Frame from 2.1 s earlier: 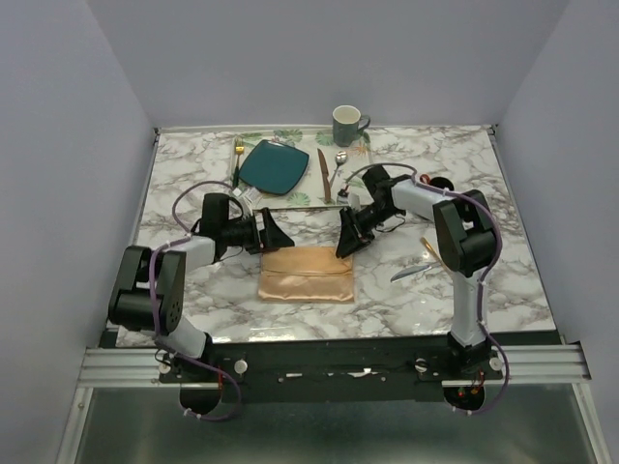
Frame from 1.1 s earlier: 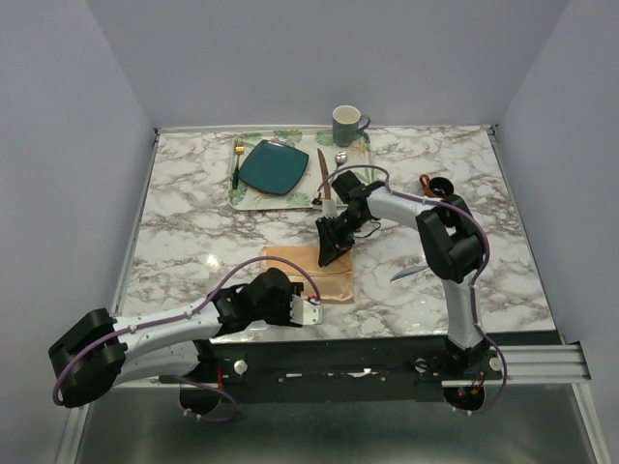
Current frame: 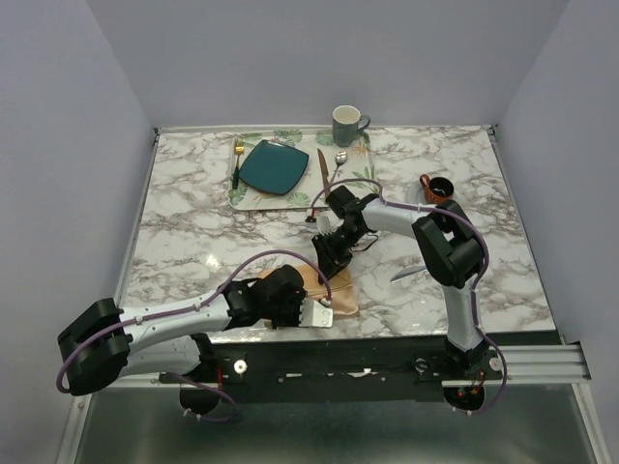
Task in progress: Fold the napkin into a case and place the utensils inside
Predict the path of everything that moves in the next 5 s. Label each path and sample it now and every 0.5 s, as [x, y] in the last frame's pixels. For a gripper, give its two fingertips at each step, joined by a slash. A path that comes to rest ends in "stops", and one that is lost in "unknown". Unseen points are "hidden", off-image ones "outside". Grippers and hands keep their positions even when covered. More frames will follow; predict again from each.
peach cloth napkin: [308, 292] [307, 291] [308, 291] [309, 290] [308, 284] [306, 280] [306, 278] [303, 277] [302, 275] stops
robot's left gripper: [300, 316]/[300, 316] [298, 318]/[297, 326] [299, 321]/[299, 321] [301, 302]/[301, 302] [299, 283]/[299, 283] [296, 276]/[296, 276] [297, 275]/[297, 275] [293, 275]/[293, 275] [292, 274]/[292, 274] [291, 269]/[292, 270] [281, 245]/[285, 247]
robot's right gripper: [320, 283]/[324, 282] [320, 283]/[324, 282] [321, 283]/[324, 282] [321, 283]/[324, 282] [321, 283]/[324, 282] [322, 283]/[325, 281] [328, 273]/[336, 268] [327, 266]/[333, 253] [325, 275]/[328, 262] [327, 271]/[327, 271] [324, 268]/[324, 268]

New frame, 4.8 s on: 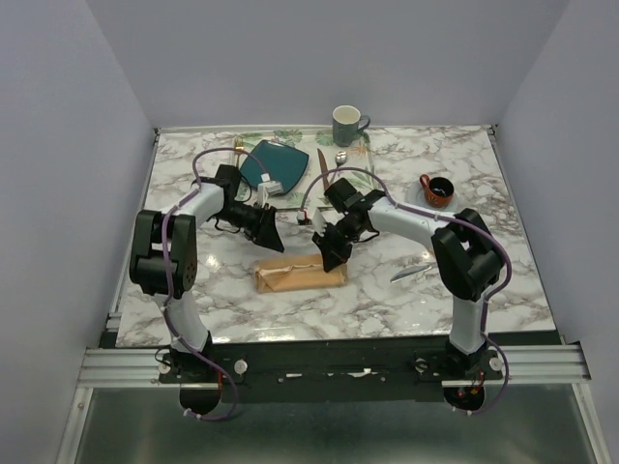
robot's left gripper: [281, 246]/[285, 250] [283, 256]/[285, 257] [286, 259]/[286, 259] [283, 236]/[288, 238] [308, 248]/[313, 250] [313, 254]/[316, 255] [306, 255]/[311, 255] [306, 256]/[311, 258] [307, 261]/[307, 261] stops
robot's right gripper: [325, 270]/[325, 270] [322, 266]/[322, 266] [320, 257]/[320, 257] [320, 261]/[320, 261] [320, 258]/[320, 258] [322, 262]/[322, 262] [322, 263]/[322, 263] [321, 262]/[321, 262] [321, 262]/[321, 262] [326, 255]/[333, 250] [328, 261]/[336, 255]

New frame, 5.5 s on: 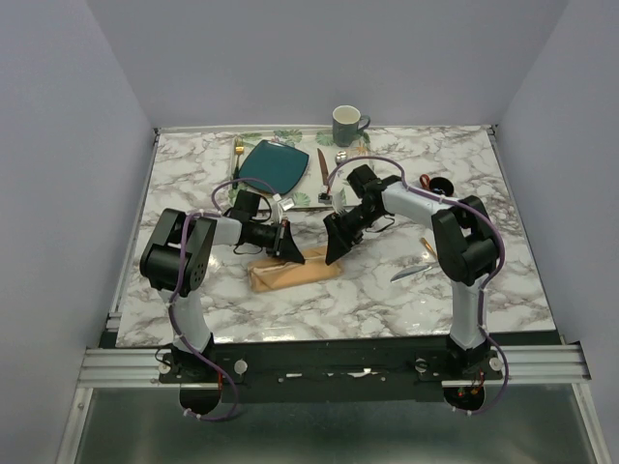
robot's left gripper: [305, 260]/[305, 260] [304, 259]/[304, 259] [307, 252]/[312, 255] [319, 251]/[324, 254] [324, 253]/[325, 253] [324, 257]/[324, 257] [322, 264]/[322, 264] [318, 266]/[318, 266] stops

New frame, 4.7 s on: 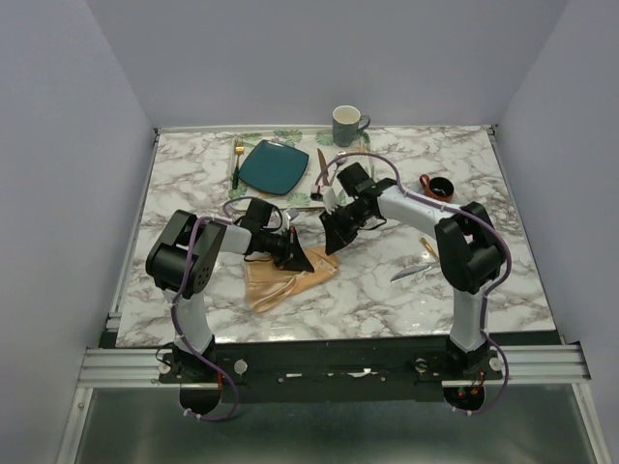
peach cloth napkin: [285, 276] [285, 276] [285, 276] [284, 274] [285, 273] [288, 268] [286, 269] [285, 267] [285, 264] [286, 255] [288, 253]
robot's left gripper: [314, 269]/[314, 269] [314, 268]/[314, 268] [314, 268]/[314, 268] [313, 267]/[313, 267] [313, 265]/[313, 265] [316, 253]/[316, 253] [312, 259]/[312, 259] [311, 257]/[311, 257] [309, 256]/[309, 256] [313, 248]/[313, 248] [316, 247]/[316, 247]

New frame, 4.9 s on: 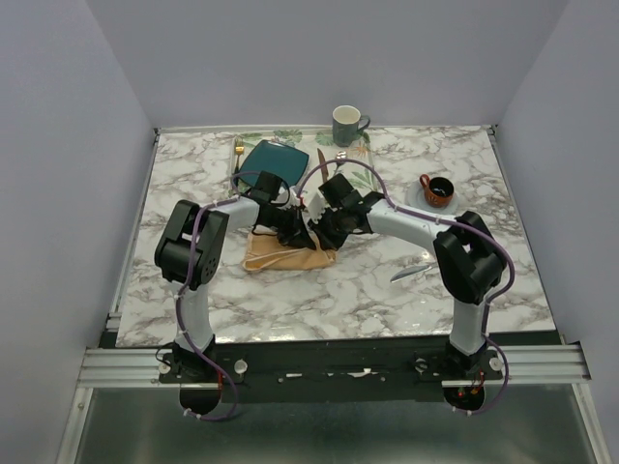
peach cloth napkin: [287, 253] [289, 252] [289, 251] [289, 251] [289, 251] [290, 251] [291, 250] stops
robot's left gripper: [315, 247]/[315, 247] [316, 247]/[316, 247] [291, 243]/[300, 237] [271, 231]/[279, 234] [283, 244]/[288, 255] [281, 250]/[284, 261] [283, 251]/[283, 251] [285, 242]/[285, 242] stops
robot's right gripper: [322, 248]/[322, 248] [323, 250]/[323, 250] [323, 248]/[323, 248] [323, 248]/[323, 248] [323, 248]/[323, 248] [323, 248]/[323, 248] [323, 248]/[323, 248] [322, 242]/[325, 238] [310, 217]/[314, 212] [306, 226]/[310, 222] [304, 232]/[305, 231]

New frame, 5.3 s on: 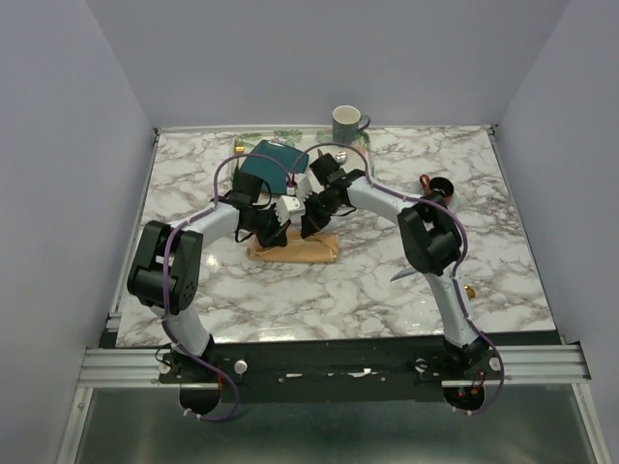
peach cloth napkin: [294, 247] [293, 257] stops
robot's right gripper: [303, 237]/[303, 237] [302, 247]/[302, 247] [300, 249]/[300, 249] [299, 247]/[305, 242] [299, 247]/[305, 242] [298, 239]/[305, 234] [297, 248]/[305, 243] [297, 252]/[304, 248] [298, 252]/[306, 247] [301, 253]/[309, 249] [304, 253]/[311, 248]

